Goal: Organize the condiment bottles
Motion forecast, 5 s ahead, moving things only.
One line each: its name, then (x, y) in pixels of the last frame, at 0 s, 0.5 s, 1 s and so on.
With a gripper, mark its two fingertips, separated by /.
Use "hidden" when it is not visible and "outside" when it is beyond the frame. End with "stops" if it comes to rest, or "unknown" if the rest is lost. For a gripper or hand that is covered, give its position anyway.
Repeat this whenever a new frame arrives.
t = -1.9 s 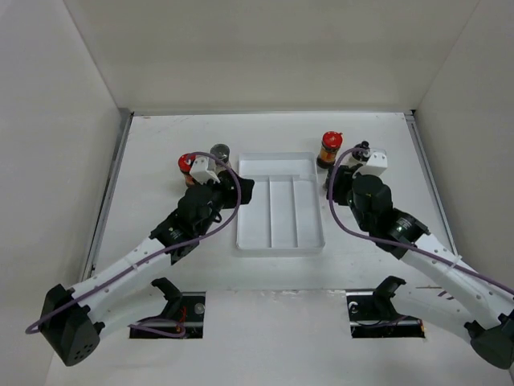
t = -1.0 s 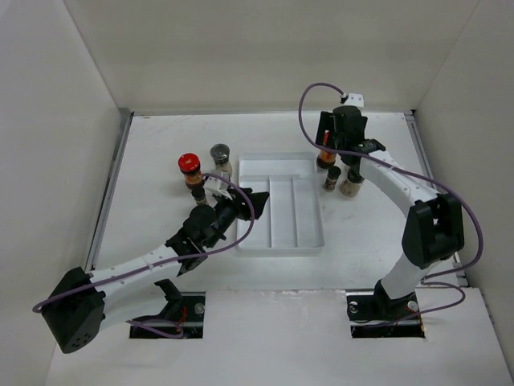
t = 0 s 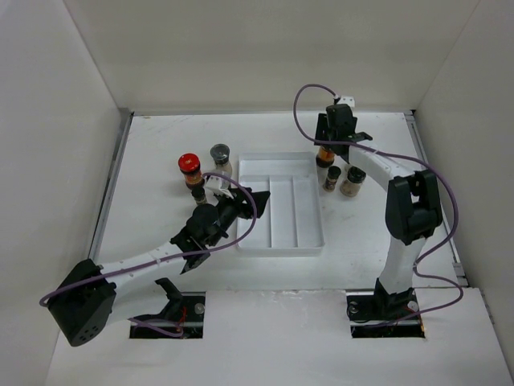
red-lidded sauce jar with tab: (328, 148) (312, 140) (292, 151) (277, 156) stops
red-lidded sauce jar: (191, 170) (191, 170) (191, 170) (191, 170) (191, 170) (193, 170) (196, 170) (200, 170) (202, 170) hidden hidden
robot's left gripper: (251, 188)/(268, 191) (248, 187)/(265, 190) (244, 187)/(261, 188) (242, 187)/(259, 188) (227, 183)/(245, 181) (186, 160)/(205, 150) (173, 169)/(194, 158) (177, 163)/(198, 152) (182, 166)/(204, 155) (186, 169)/(205, 160) (176, 169)/(196, 160)
robot's right gripper: (321, 138)/(341, 140) (312, 123)/(334, 123) (284, 140)/(304, 138) (268, 150)/(288, 147) (268, 144)/(293, 142) (290, 176)/(301, 175) (279, 183)/(300, 180) (277, 184)/(298, 181) (275, 187)/(296, 184) stops

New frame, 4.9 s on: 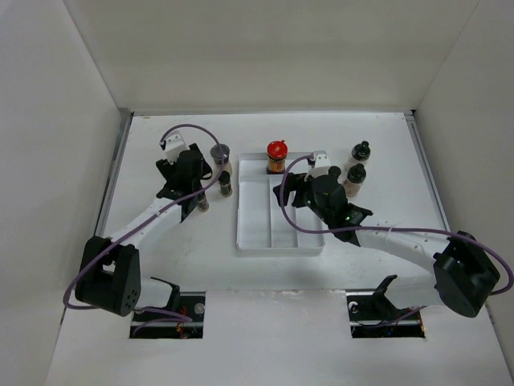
red-lidded sauce jar: hidden (206, 169) hidden hidden hidden hidden hidden (254, 159) stops
robot's left gripper: (176, 170)/(197, 161) (177, 130)/(186, 125) (191, 160)/(213, 155) (190, 163)/(213, 157) (193, 163)/(213, 158) (177, 162)/(198, 154) (234, 142)/(256, 140) (243, 149)/(263, 148) (241, 149)/(261, 148) (241, 144)/(268, 142) (249, 159)/(263, 160)
robot's right gripper: (274, 188)/(296, 185) (273, 188)/(294, 184) (274, 187)/(295, 183) (273, 187)/(296, 183) (272, 188)/(295, 184) (272, 188)/(295, 184) (292, 181)/(304, 181) (298, 177)/(308, 178) (296, 179)/(309, 179) (296, 178)/(311, 178) (328, 167)/(345, 172)

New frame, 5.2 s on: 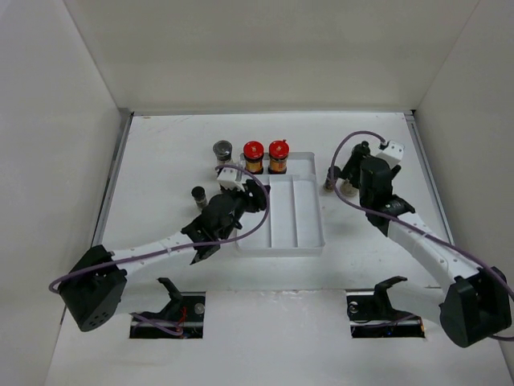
black-capped bottle of tan seasoning: (353, 180) (353, 180) (348, 167) (326, 141) (301, 159) stops
black-capped bottle of white seasoning: (358, 157) (358, 157) (358, 157) hidden (358, 157) (358, 157) (358, 157) (358, 157) (357, 157) hidden (286, 171)
robot's left gripper: (254, 183)/(269, 185) (259, 190)/(277, 193) (259, 191)/(276, 194) (254, 189)/(272, 192) (252, 189)/(270, 192) (252, 188)/(270, 191) (252, 188)/(270, 190) (254, 189)/(271, 192) (254, 190)/(271, 193) (254, 190)/(271, 193) (244, 186)/(262, 187)
robot's right gripper: (348, 164)/(372, 174) (346, 172)/(368, 180) (358, 161)/(376, 169) (313, 132)/(332, 135) (294, 147)/(311, 148) (293, 148)/(311, 150) (310, 139)/(322, 142) (348, 147)/(371, 157) (354, 149)/(370, 155) (355, 129)/(374, 135) (281, 168)/(300, 165)

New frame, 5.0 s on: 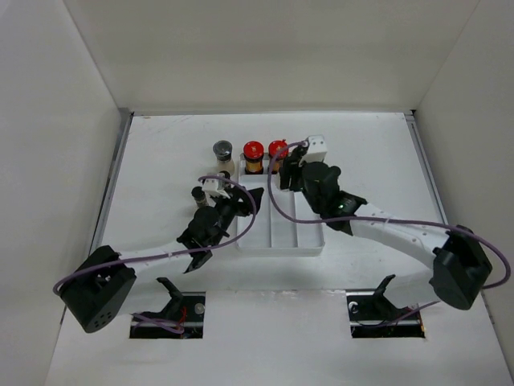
black-capped bottle of white seasoning: (286, 171) (280, 182) stops
gray-topped salt grinder: (224, 158) (224, 158) (224, 158) (224, 158) (224, 158) (224, 158) (224, 158) hidden hidden (249, 169) (256, 183)
robot's left gripper: (244, 186)/(262, 187) (233, 183)/(251, 182) (215, 182)/(236, 178) (191, 172)/(213, 163) (211, 151)/(235, 147) (214, 143)/(235, 141) (210, 146)/(235, 144) (211, 148)/(230, 146) (200, 141)/(220, 137) (236, 162)/(257, 162) (245, 172)/(264, 173)
robot's right gripper: (281, 168)/(300, 165) (273, 176)/(290, 174) (273, 173)/(298, 170) (294, 177)/(302, 177) (291, 182)/(310, 181) (289, 183)/(310, 182) (289, 183)/(310, 182) (288, 183)/(310, 182) (289, 182)/(311, 182) (293, 180)/(315, 180) (295, 178)/(317, 179)

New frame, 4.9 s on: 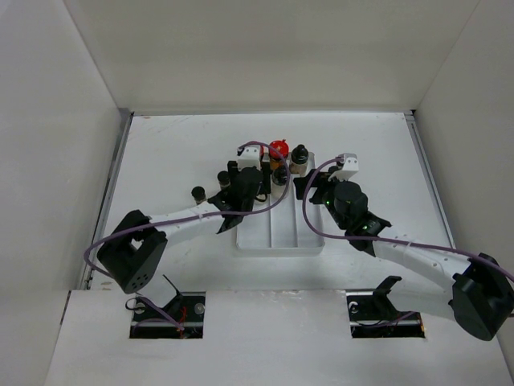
small black-capped spice jar: (225, 183) (225, 183) hidden hidden hidden hidden hidden hidden (255, 204) stops
small black-capped spice jar: (332, 179) (332, 179) (332, 179) (332, 179) (332, 179) (332, 179) (332, 179) (332, 179) (330, 176) (320, 170) (308, 183)
robot's left gripper: (245, 173)/(264, 175) (240, 169)/(266, 170) (221, 169)/(239, 166) (213, 176)/(231, 173) (218, 177)/(230, 175) (239, 187)/(252, 187) (249, 196)/(262, 197) (237, 195)/(265, 197) (214, 182)/(242, 180) (192, 189)/(219, 181) (181, 192)/(206, 181)
robot's right gripper: (295, 178)/(316, 179) (294, 178)/(317, 179) (296, 179)/(316, 179) (295, 179)/(316, 179) (295, 179)/(316, 179) (303, 174)/(322, 175) (324, 168)/(345, 174) (325, 171)/(347, 178) (331, 171)/(342, 174) (319, 160)/(331, 162) (304, 179)/(316, 180)

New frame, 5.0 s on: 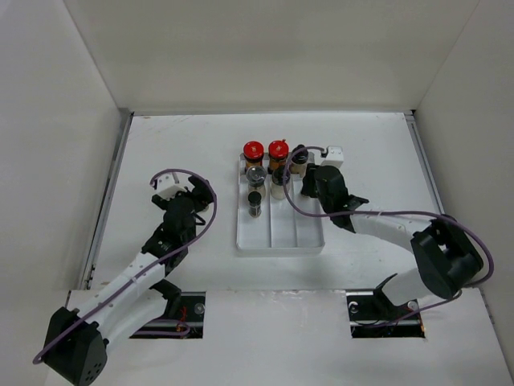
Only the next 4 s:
small black-capped spice jar: (200, 199) hidden hidden hidden hidden hidden hidden (252, 228) (252, 228)
robot's left gripper: (181, 192)/(206, 180) (184, 196)/(208, 185) (188, 191)/(208, 183) (191, 190)/(203, 186) (220, 190)/(234, 189) (242, 215)/(255, 216) (242, 219)/(262, 220) (229, 207)/(260, 206) (172, 198)/(196, 179)
robot's right gripper: (304, 178)/(316, 179) (295, 178)/(317, 179) (301, 169)/(326, 171) (304, 176)/(328, 178) (311, 174)/(335, 177) (312, 176)/(336, 180) (313, 177)/(337, 181) (315, 176)/(339, 180) (330, 178)/(332, 178)

